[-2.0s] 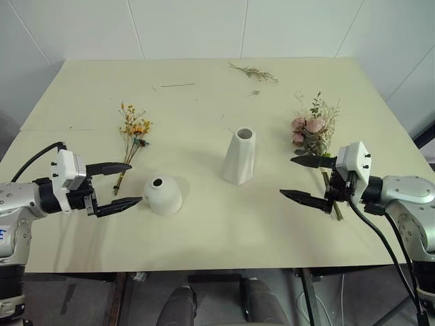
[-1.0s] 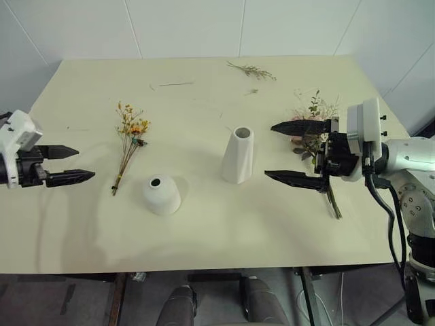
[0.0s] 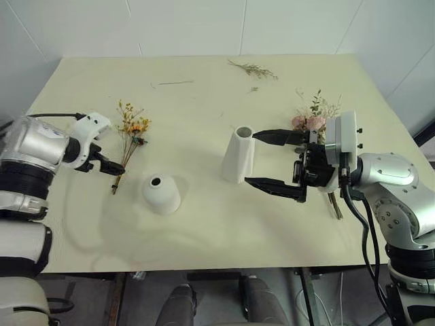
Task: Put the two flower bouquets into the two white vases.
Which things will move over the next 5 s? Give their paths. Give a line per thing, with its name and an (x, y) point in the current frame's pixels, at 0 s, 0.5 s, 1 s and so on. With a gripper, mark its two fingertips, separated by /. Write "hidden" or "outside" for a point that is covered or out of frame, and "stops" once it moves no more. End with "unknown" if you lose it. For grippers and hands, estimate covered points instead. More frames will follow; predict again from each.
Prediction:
yellow flower bouquet: (132, 140) (132, 140) (132, 140) (132, 140) (131, 111) (102, 33) (108, 35) (124, 61) (127, 74) (125, 83) (124, 91)
left gripper: (112, 162)/(125, 171) (128, 163)/(141, 171) (126, 164)/(139, 173) (126, 162)/(138, 170) (126, 141)/(130, 144) (123, 82)/(125, 85) (129, 93)/(132, 96) (146, 122)/(148, 125) (151, 135)/(154, 138) (154, 144)/(157, 146) (157, 152)/(160, 155)
right gripper: (251, 136)/(244, 179) (247, 135)/(241, 181) (247, 135)/(241, 181) (248, 134)/(241, 179) (251, 133)/(242, 178) (257, 134)/(247, 177) (261, 136)/(251, 178) (265, 136)/(254, 178) (267, 135)/(255, 176) (267, 133)/(254, 173) (267, 131)/(254, 170)

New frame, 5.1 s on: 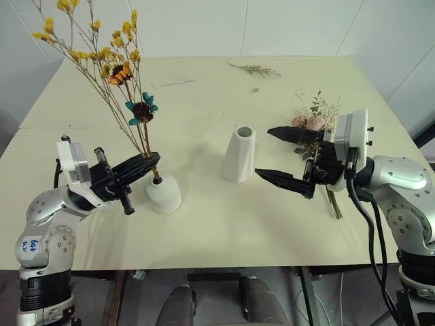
yellow flower bouquet: (124, 93) (137, 108) (154, 125) (161, 132) stops
pink rose bouquet: (318, 143) (318, 143) (318, 143) (318, 143) (318, 143) (318, 143) (313, 144) (331, 83) (316, 25) (279, 11) (268, 18)
left gripper: (158, 154)/(160, 157) (155, 151)/(163, 164) (152, 148)/(167, 172) (150, 144)/(162, 179) (162, 135)/(161, 181) (171, 140)/(168, 187) (172, 146)/(170, 193) (168, 142)/(166, 188) (164, 137)/(165, 178) (164, 134)/(167, 172) (165, 134)/(169, 170)
right gripper: (267, 131)/(254, 170) (267, 130)/(253, 169) (266, 129)/(253, 168) (283, 133)/(267, 166) (327, 144)/(306, 164) (334, 163)/(314, 173) (328, 176)/(316, 181) (326, 134)/(322, 137) (292, 83)/(288, 86) (252, 68)/(248, 71) (244, 80)/(239, 83)

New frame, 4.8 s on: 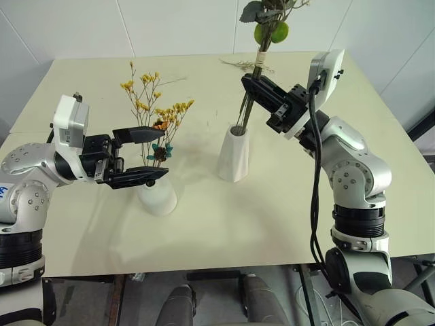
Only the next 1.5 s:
pink rose bouquet: (269, 15) (265, 22) (262, 54) (244, 81)
left gripper: (165, 133)/(169, 170) (165, 134)/(170, 170) (165, 134)/(170, 170) (151, 143)/(160, 179)
right gripper: (245, 76)/(241, 79) (241, 86)/(237, 88) (250, 99)/(230, 100) (275, 131)/(255, 150)

